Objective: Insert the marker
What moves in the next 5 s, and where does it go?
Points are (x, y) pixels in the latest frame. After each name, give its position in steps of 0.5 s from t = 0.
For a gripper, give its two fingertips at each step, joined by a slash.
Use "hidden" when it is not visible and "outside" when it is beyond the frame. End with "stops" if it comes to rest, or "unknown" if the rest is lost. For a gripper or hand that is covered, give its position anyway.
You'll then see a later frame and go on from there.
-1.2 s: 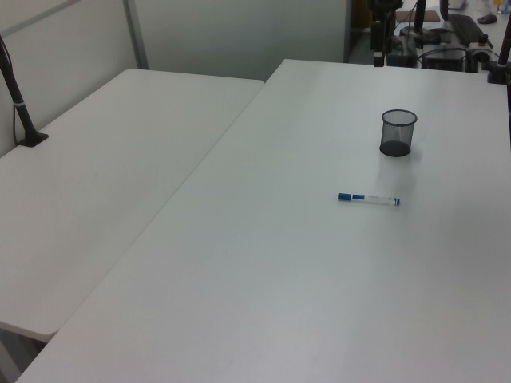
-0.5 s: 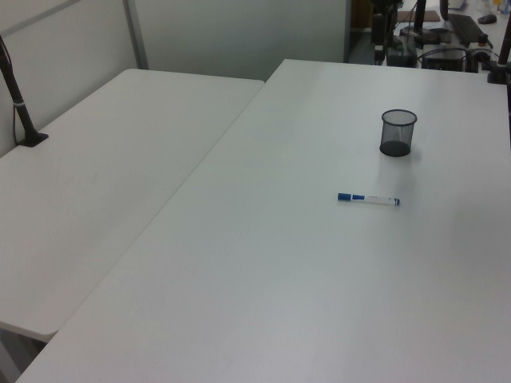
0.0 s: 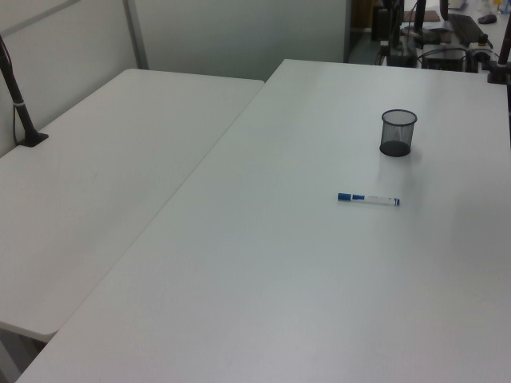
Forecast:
blue and white marker: (369, 199) (369, 199) (369, 199) (369, 199) (369, 199) (369, 199) (368, 198) (359, 157) (360, 98) (370, 89) (380, 99)
gripper: (394, 43)/(385, 56) (396, 39)/(387, 51) (378, 62)/(371, 74) (351, 129)/(349, 144) (346, 171)/(346, 185) (347, 191)/(347, 201) (346, 198)/(346, 202) (333, 165)/(333, 169) (340, 79)/(339, 81) (358, 70)/(356, 72) (367, 88)/(365, 90)

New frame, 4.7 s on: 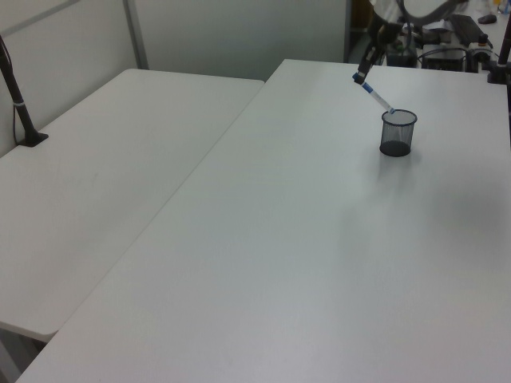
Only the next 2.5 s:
blue and white marker: (374, 94) (384, 103) (390, 107) (393, 122) (394, 127) (394, 127)
gripper: (360, 80)/(358, 82) (370, 90)/(368, 93) (375, 96)/(373, 99) (390, 87)/(384, 97) (395, 64)/(388, 71) (390, 58)/(382, 71)

